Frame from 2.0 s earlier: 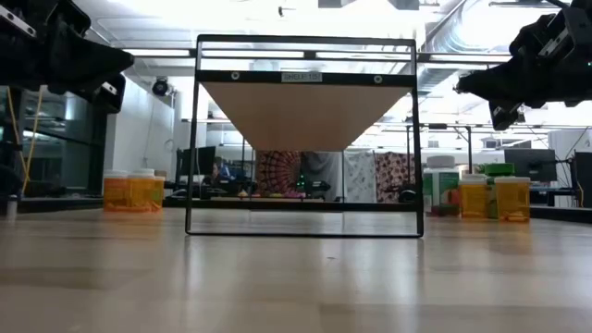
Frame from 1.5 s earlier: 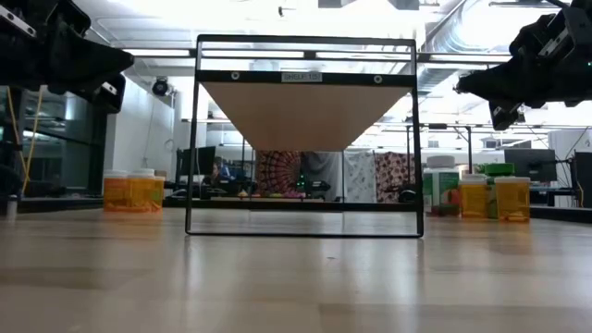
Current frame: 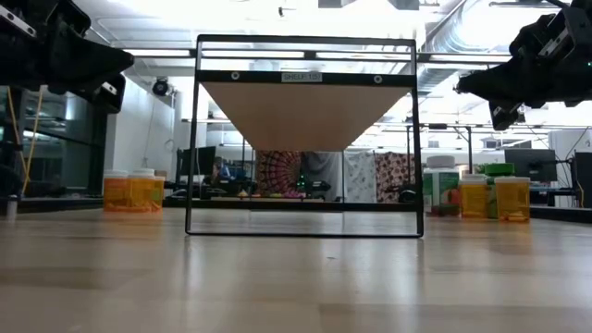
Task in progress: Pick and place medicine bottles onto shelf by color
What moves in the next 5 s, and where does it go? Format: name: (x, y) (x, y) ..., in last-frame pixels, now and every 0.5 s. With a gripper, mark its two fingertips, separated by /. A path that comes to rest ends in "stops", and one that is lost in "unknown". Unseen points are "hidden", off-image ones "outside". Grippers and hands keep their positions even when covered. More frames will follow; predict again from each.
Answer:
robot's right gripper: (461, 86)/(461, 86) (461, 86)/(461, 86) (461, 86)/(461, 86) (461, 86)/(461, 86) (461, 86)/(461, 86) (461, 86)/(461, 86) (465, 12)/(465, 12) (433, 92)/(451, 101) (425, 145)/(456, 150) (422, 165)/(454, 168) (426, 165)/(455, 166)

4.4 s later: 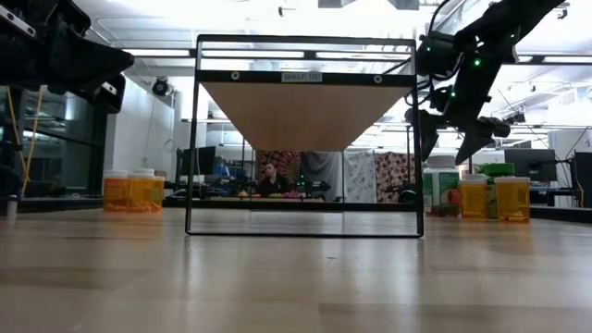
white bottle with green label: (441, 186) (441, 186) (443, 186) (437, 173) (385, 101) (334, 87) (333, 98) hidden hidden hidden hidden
robot's right gripper: (422, 162)/(454, 165) (426, 165)/(455, 166) (428, 164)/(451, 166) (423, 158)/(443, 160) (376, 65)/(391, 72) (319, 67)/(332, 74) (318, 85)/(333, 89) (315, 87)/(332, 92) (313, 95)/(331, 99) stops

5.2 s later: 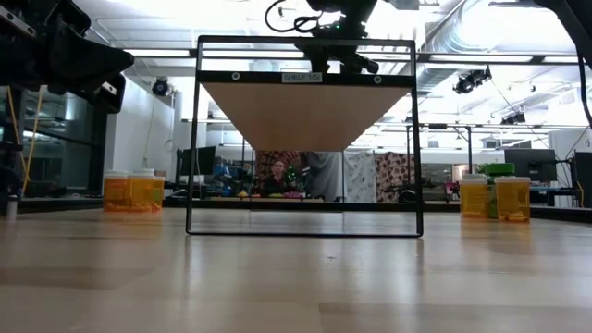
robot's left gripper: (130, 58)/(130, 58) (130, 58)/(130, 58) (130, 58)/(130, 58) (130, 59)/(130, 58) (130, 59)/(130, 59) (131, 51)/(131, 51) (132, 50)/(132, 49) (148, 57)/(148, 57) (155, 73)/(152, 61) (157, 68)/(154, 53) (164, 104)/(172, 84)
robot's right gripper: (314, 96)/(332, 100) (311, 95)/(329, 99) (308, 96)/(335, 102) (334, 60)/(360, 65) (407, 82)/(429, 85) (407, 28)/(409, 59) (410, 21)/(411, 54) (416, 13)/(408, 48) (411, 41)/(407, 68) (408, 69)/(408, 71) (408, 68)/(408, 69)

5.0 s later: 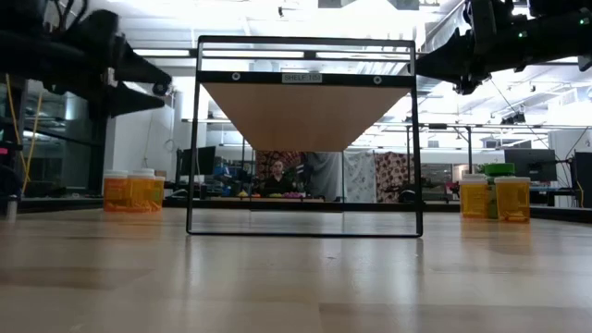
orange pill bottle: (142, 192) (142, 192) (142, 192) (142, 192) (142, 192) (144, 192) (146, 192) (149, 192) (150, 192) (153, 190) (183, 138)
robot's left gripper: (164, 104)/(172, 84) (149, 141)/(175, 139) (137, 165)/(165, 170) (142, 171)/(170, 174) (138, 176)/(165, 180) (140, 181)/(166, 184) (140, 183)/(166, 185) (144, 183)/(162, 184) (144, 183)/(162, 184) (147, 181)/(165, 183) (178, 144)/(195, 143)

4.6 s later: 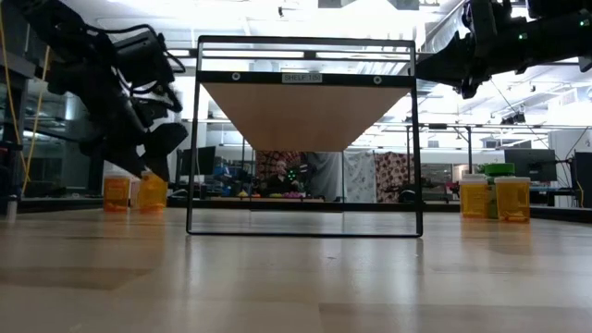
orange pill bottle: (154, 190) (190, 125) (212, 86) hidden hidden hidden hidden hidden hidden hidden hidden
robot's left gripper: (151, 179)/(169, 180) (182, 128)/(199, 128) (235, 75)/(250, 74) (288, 106)/(302, 104) (284, 115)/(298, 114) (282, 114)/(297, 113) (283, 115)/(298, 113) (282, 115)/(300, 113) (279, 112)/(300, 111) (251, 63)/(271, 55) (228, 59)/(236, 32)

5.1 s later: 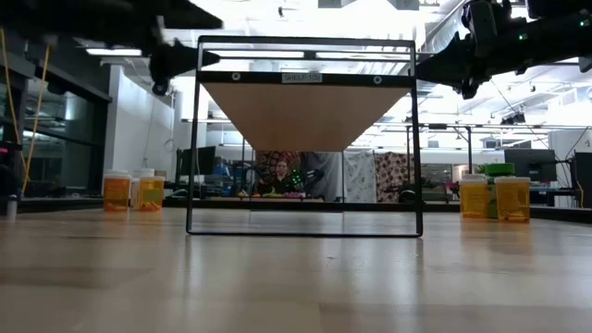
green bottle: (500, 191) (500, 191) (500, 191) (500, 191) (500, 191) (505, 191) (465, 150) (425, 110) (388, 90) (354, 84) (331, 85)
orange pill bottle: (474, 199) (474, 199) (474, 199) (474, 199) (474, 199) (474, 199) (469, 198) (464, 198) stops
robot's left gripper: (220, 56)/(223, 25) (207, 50)/(204, 19) (207, 51)/(205, 21) (207, 52)/(205, 21) (207, 52)/(205, 21) (206, 53)/(205, 22) (205, 55)/(207, 26) (205, 55)/(207, 26) (205, 57)/(207, 27) stops
robot's right gripper: (409, 74)/(409, 74) (409, 80)/(410, 82) (416, 112)/(431, 124) (472, 151)/(502, 151) (482, 176)/(514, 172) (485, 179)/(509, 176) (481, 167)/(500, 165) (434, 106)/(450, 106) (371, 47)/(382, 55) (315, 59)/(324, 65) (309, 86)/(313, 92)

